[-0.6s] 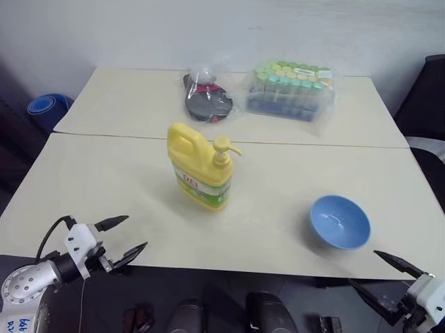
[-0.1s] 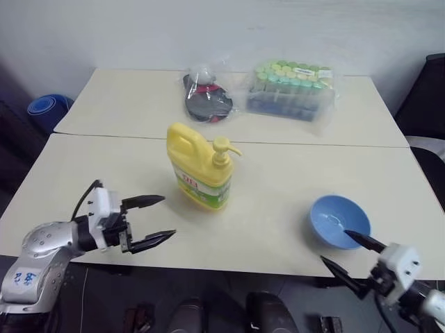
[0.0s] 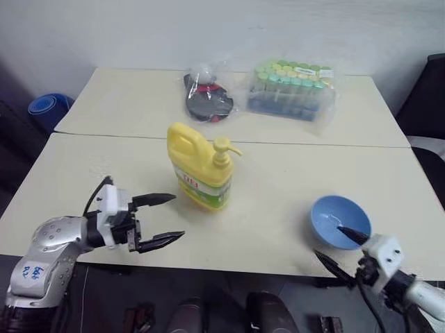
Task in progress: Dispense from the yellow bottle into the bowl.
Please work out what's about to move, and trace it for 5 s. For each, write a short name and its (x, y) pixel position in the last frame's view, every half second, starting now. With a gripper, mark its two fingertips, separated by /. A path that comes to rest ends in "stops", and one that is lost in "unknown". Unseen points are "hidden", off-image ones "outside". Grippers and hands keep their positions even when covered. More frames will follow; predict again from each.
blue bowl: (340, 222) (335, 217) (330, 213) (326, 210) (327, 211) (322, 200) (308, 164) (280, 150) (273, 161) (266, 173) (263, 170)
left gripper: (177, 197)/(186, 232) (176, 183)/(185, 218) (174, 168)/(185, 204) (176, 165)/(186, 202) (183, 179)/(186, 219) (189, 181)/(189, 225) (194, 131)/(196, 171) (230, 103)/(232, 122) (238, 117)/(239, 129) (245, 130)/(246, 135) (247, 130)/(247, 135)
right gripper: (337, 227)/(313, 250) (329, 224)/(310, 241) (321, 222)/(308, 232) (313, 219)/(304, 228) (305, 219)/(297, 229) (303, 211)/(293, 217) (300, 182)/(290, 189) (281, 171)/(273, 183) (274, 182)/(267, 195) (268, 194)/(261, 207) (263, 190)/(255, 204)

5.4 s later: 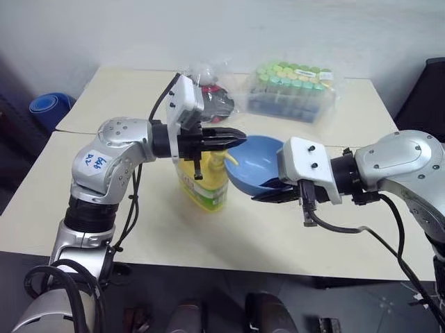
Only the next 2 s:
blue bowl: (260, 167) (260, 171) (278, 171) (332, 202) (334, 200)
left gripper: (246, 135)/(247, 140) (245, 139)/(245, 144) (220, 114)/(222, 119) (163, 185)/(165, 198) (138, 200)/(151, 230)
right gripper: (259, 185)/(251, 199) (259, 188)/(250, 202) (277, 188)/(268, 198) (325, 217)/(318, 223) (332, 191)/(323, 224)

